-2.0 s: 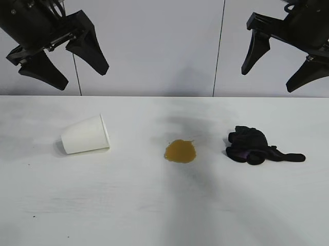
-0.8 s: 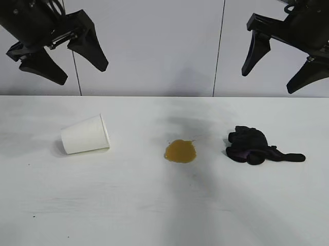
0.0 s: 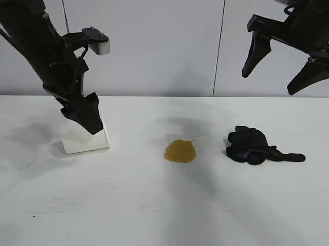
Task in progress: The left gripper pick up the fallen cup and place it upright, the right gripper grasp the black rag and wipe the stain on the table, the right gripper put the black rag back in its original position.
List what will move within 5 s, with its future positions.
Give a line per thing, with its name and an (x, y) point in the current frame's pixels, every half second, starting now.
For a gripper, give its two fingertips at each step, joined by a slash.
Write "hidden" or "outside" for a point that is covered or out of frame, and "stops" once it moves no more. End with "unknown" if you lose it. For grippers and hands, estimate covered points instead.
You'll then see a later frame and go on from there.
white paper cup: (86, 135) (86, 135) (86, 135) (99, 122) (102, 90) (102, 116) (102, 134) (98, 142) stops
robot's left gripper: (89, 118)/(99, 134) (92, 133)/(100, 151) (96, 140)/(102, 155) (110, 127)/(117, 136) (114, 83)/(118, 88) (114, 116)/(117, 126) (115, 130)/(117, 141) (113, 118)/(118, 127) (83, 80)/(102, 75) (74, 86)/(100, 79) (81, 88)/(107, 79)
robot's right gripper: (253, 83)/(282, 94) (253, 84)/(283, 95) (254, 85)/(283, 95) (254, 85)/(283, 95) (254, 85)/(283, 96) (254, 85)/(283, 96) (254, 87)/(284, 97) (254, 87)/(284, 98) (255, 88)/(285, 98) (256, 88)/(286, 98) (261, 127)/(290, 131)

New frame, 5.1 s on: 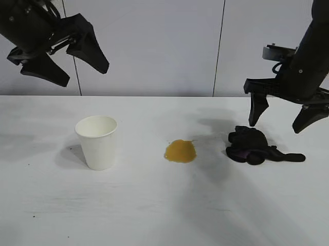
black rag: (256, 147) (256, 147) (254, 147) (250, 149) (217, 149) (178, 150) (201, 147) (216, 147) (186, 160) (202, 158) (181, 171)
robot's right gripper: (260, 130)/(288, 134) (257, 132)/(284, 136) (248, 145)/(272, 149) (244, 149)/(249, 150) (205, 121)/(211, 122) (171, 139)/(177, 140) (196, 146)/(201, 146) (205, 143)/(210, 144) (177, 156)/(182, 156) (219, 155)/(224, 155) (172, 169)/(177, 169)

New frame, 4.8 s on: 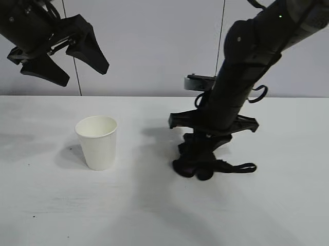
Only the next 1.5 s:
black rag: (204, 159) (196, 169) (232, 162) (261, 156)
robot's right gripper: (197, 159)/(203, 160) (177, 166)/(183, 166) (241, 152)/(246, 152) (243, 123)/(275, 126)

